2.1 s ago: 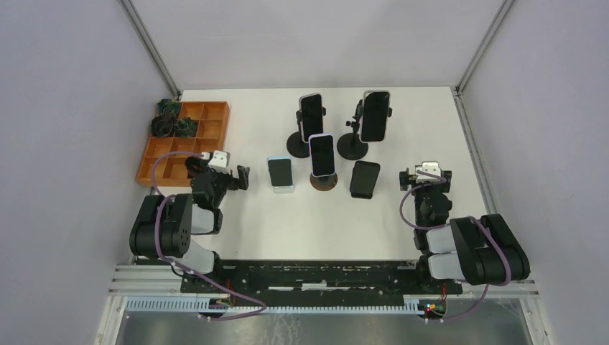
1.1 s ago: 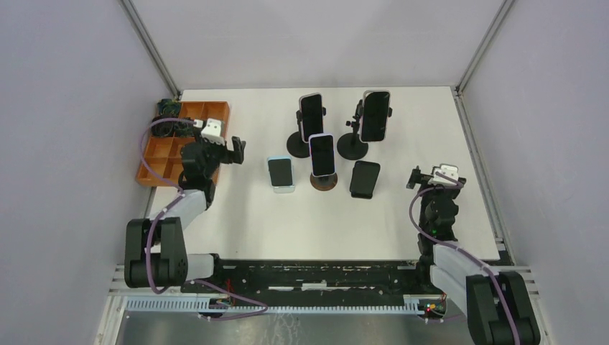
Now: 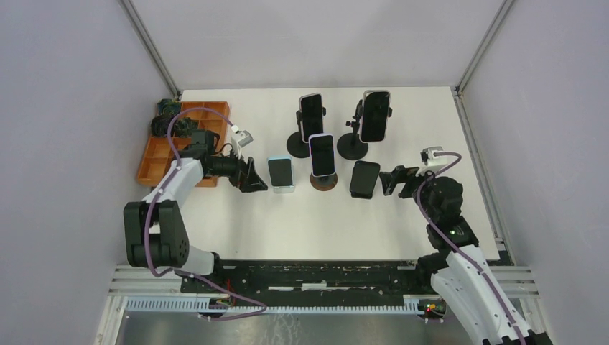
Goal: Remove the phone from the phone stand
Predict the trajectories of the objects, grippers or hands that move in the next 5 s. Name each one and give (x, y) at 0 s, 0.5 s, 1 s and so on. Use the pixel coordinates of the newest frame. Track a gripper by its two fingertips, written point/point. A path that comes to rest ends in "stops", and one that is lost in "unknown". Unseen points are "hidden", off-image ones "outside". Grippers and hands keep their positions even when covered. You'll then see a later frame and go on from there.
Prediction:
phone in light blue case: (280, 172) (280, 172) (283, 171) (281, 172) (277, 176) (271, 188) (268, 194) (278, 201) (276, 211) (265, 212) (260, 213)
silver folding phone stand: (282, 180) (282, 180) (284, 179) (280, 182) (277, 187) (273, 200) (270, 206) (280, 213) (278, 225) (268, 227) (263, 228)
robot's left gripper: (257, 177)/(267, 187) (268, 175)/(277, 185) (277, 172)/(282, 180) (279, 171)/(280, 173) (272, 182)/(273, 184) (268, 196)/(268, 198) (266, 201)/(266, 204) (263, 190)/(267, 209) (254, 193)/(260, 219) (257, 191)/(261, 217) (260, 207)/(260, 212)
robot's right gripper: (380, 173)/(405, 169) (364, 170)/(390, 162) (361, 167)/(386, 156) (343, 180)/(366, 165) (310, 198)/(326, 178) (286, 209)/(294, 190) (274, 212)/(277, 202) (280, 216)/(280, 213) (283, 229)/(282, 225) (266, 226)/(265, 223) (261, 226)/(260, 223)

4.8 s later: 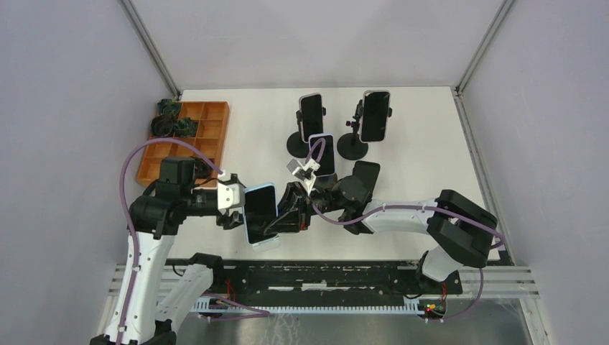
phone in light blue case: (261, 213) (260, 211) (262, 208) (261, 210) (294, 173) (303, 218) (284, 225) stops
robot's left gripper: (259, 196)/(261, 217) (260, 210)/(260, 211) (260, 211)/(259, 212) stops
robot's right gripper: (263, 229)/(262, 226) (261, 225)/(259, 219) (260, 212)/(265, 194) (259, 198)/(260, 196) (291, 164)/(291, 162) (302, 205)/(304, 205) (281, 214)/(283, 214) (278, 211)/(283, 211) (279, 210)/(298, 208) (285, 218)/(297, 207) (261, 234)/(263, 217)

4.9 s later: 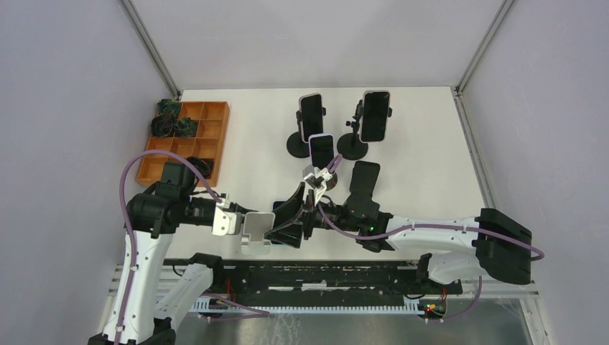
silver folding phone stand: (257, 233) (258, 233) (266, 226) (275, 212) (274, 206) (272, 204) (274, 186) (273, 173) (270, 170) stops
robot's left gripper: (259, 215)/(259, 216) (259, 217)/(258, 218) (261, 198)/(258, 220) (261, 194)/(257, 226) (265, 200)/(264, 216) (267, 211)/(267, 211) (271, 192)/(271, 192) (271, 171)/(271, 171) (267, 168)/(267, 168) (260, 156)/(264, 173) (238, 131)/(246, 151)
robot's right gripper: (265, 235)/(267, 217) (259, 232)/(259, 231) (265, 227)/(265, 225) (279, 211)/(280, 209) (274, 210)/(275, 208) (271, 213)/(274, 201) (301, 209)/(312, 184) (314, 202)/(331, 180) (318, 201)/(335, 180) (319, 200)/(337, 180) (319, 195)/(337, 175)

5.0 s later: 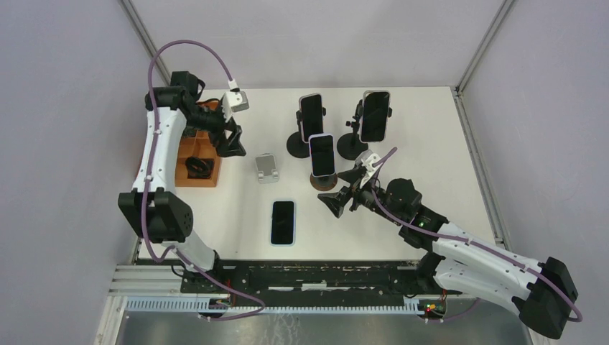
phone in lavender case: (322, 155) (322, 155) (322, 155) (322, 155) (320, 158) (317, 164) (309, 177) (305, 179) (302, 181) (309, 181) (304, 191)
phone stand with round wooden base: (323, 172) (323, 172) (323, 172) (323, 172) (320, 174) (315, 179) (307, 194) (306, 198) (304, 201) (309, 202) (300, 211)
robot's left gripper: (239, 131)/(247, 153) (258, 142)/(272, 162) (295, 155)/(312, 167) (310, 157)/(322, 166) (316, 164)/(320, 167) (312, 171)/(312, 171) (301, 186)/(301, 186) (293, 194)/(293, 195) (294, 192)/(294, 192) (288, 182)/(287, 209) (278, 184)/(280, 217)
robot's right gripper: (319, 194)/(337, 175) (319, 193)/(338, 175) (326, 189)/(345, 171) (326, 186)/(345, 168) (325, 186)/(344, 168) (325, 184)/(343, 167) (319, 192)/(333, 173) (309, 194)/(315, 178) (301, 196)/(303, 192) (309, 197)/(309, 195) (305, 205)/(304, 203)

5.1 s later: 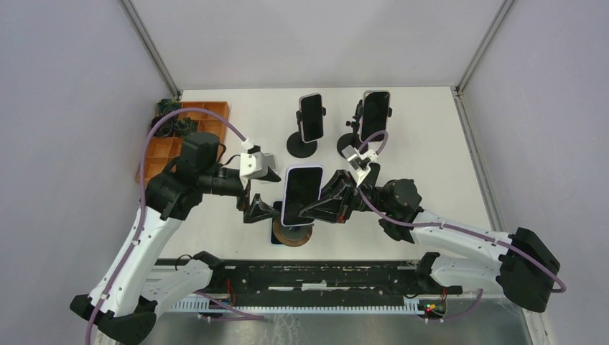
phone in lavender case: (301, 195) (293, 189) (290, 183) (292, 175) (304, 173) (310, 179) (316, 189) (328, 199) (325, 212) (314, 223) (312, 227)
phone stand with round wooden base: (295, 215) (284, 211) (281, 207) (280, 202) (278, 200) (276, 203) (277, 205) (278, 200) (278, 193) stops
robot's left gripper: (281, 181)/(283, 213) (285, 186)/(284, 214) (286, 194)/(285, 209) (285, 197)/(285, 197) (284, 201)/(284, 201) (281, 204)/(281, 204) (280, 204)/(280, 204) (279, 202)/(279, 202) (277, 194)/(277, 194) stops
robot's right gripper: (299, 210)/(298, 207) (286, 206)/(285, 203) (283, 200)/(283, 197) (286, 190)/(285, 187) (287, 194)/(285, 186) (293, 191)/(292, 182) (304, 182)/(304, 179) (324, 194)/(324, 192) (315, 204)/(316, 202) (306, 227)/(308, 227) (304, 223)/(307, 223)

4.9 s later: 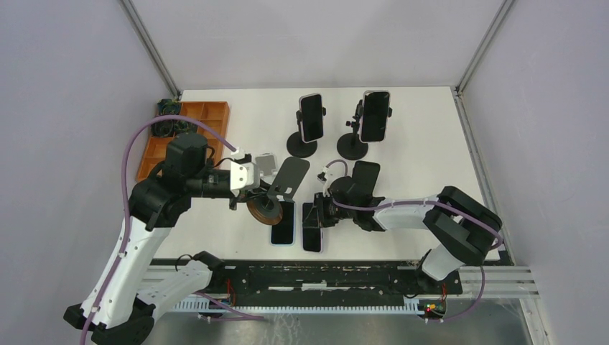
phone stand with round wooden base: (278, 192) (278, 191) (279, 191) (279, 191) (280, 197) (279, 203) (286, 206) (295, 212) (299, 210) (301, 195) (307, 183)
robot's left gripper: (277, 191)/(277, 191) (277, 191)/(277, 191) (278, 191)/(278, 191) (278, 190)/(278, 190) (278, 196)/(278, 196) (278, 205)/(278, 205) (280, 193)/(275, 229) (289, 184)/(286, 213) (293, 197)/(293, 197) (302, 180)/(302, 180) (310, 171)/(310, 171)
robot's right gripper: (304, 224)/(306, 223) (302, 215)/(320, 215) (313, 221)/(334, 220) (308, 240)/(325, 237) (304, 206)/(317, 196) (294, 192)/(295, 180) (294, 190)/(294, 190) (296, 202)/(296, 202) (297, 201)/(297, 199) (317, 182)/(328, 161) (346, 189)/(365, 176)

